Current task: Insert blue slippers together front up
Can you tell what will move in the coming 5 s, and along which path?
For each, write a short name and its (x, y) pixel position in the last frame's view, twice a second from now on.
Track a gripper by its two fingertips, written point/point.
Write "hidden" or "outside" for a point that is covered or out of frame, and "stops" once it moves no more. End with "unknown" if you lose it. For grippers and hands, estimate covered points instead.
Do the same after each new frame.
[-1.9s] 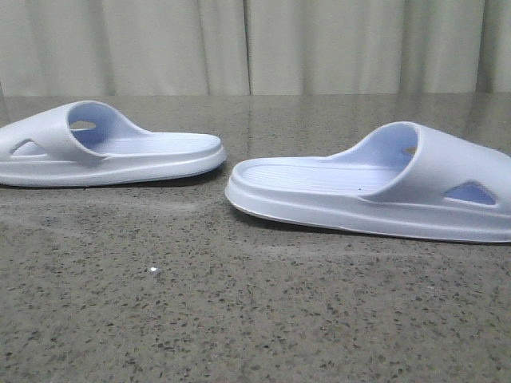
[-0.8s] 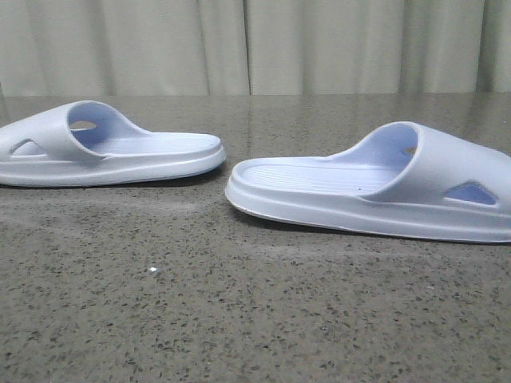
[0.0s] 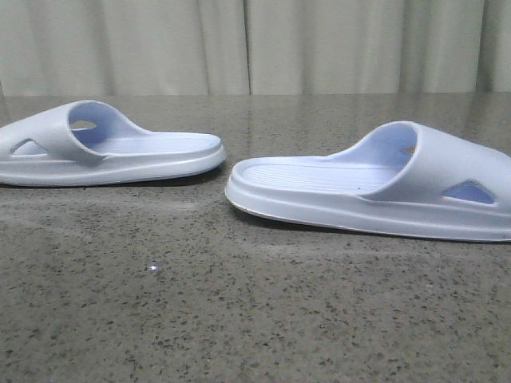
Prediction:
light blue slipper: (104, 149) (104, 149) (104, 149) (104, 149) (104, 149) (104, 149) (99, 141) (88, 118) (109, 78) (133, 60) (132, 93)
light blue slipper: (383, 188) (383, 188) (380, 187) (377, 186) (373, 186) (373, 186) (373, 177) (365, 126) (343, 29) (298, 29) (254, 79)
left gripper: outside outside outside outside outside (9, 120)/(0, 148) outside outside outside outside (52, 12)/(17, 33)
right gripper: outside outside outside outside outside outside outside (485, 105)/(499, 128) outside (429, 15)/(448, 27) (362, 68)/(378, 84)

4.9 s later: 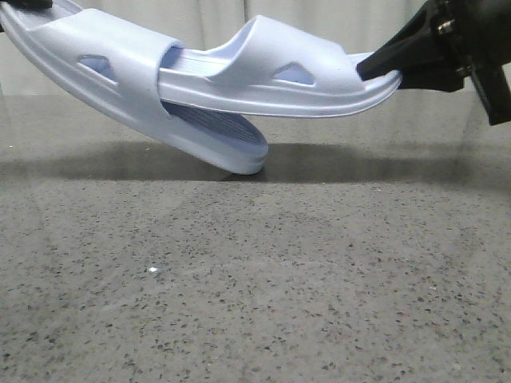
light blue slipper: (130, 89) (137, 107) (143, 125) (144, 143) (146, 153) stops
light blue slipper: (254, 75) (253, 94) (252, 114) (238, 120) (230, 118) stops
left gripper: (51, 6)/(16, 26) (53, 36)/(19, 56) (55, 65)/(23, 86) (53, 97)/(20, 117) (53, 56)/(17, 76) outside outside outside outside outside outside
right gripper: (358, 72)/(375, 86) (376, 55)/(390, 76) (395, 37)/(405, 66) (401, 30)/(409, 62) (421, 32)/(425, 49) outside outside outside outside outside outside

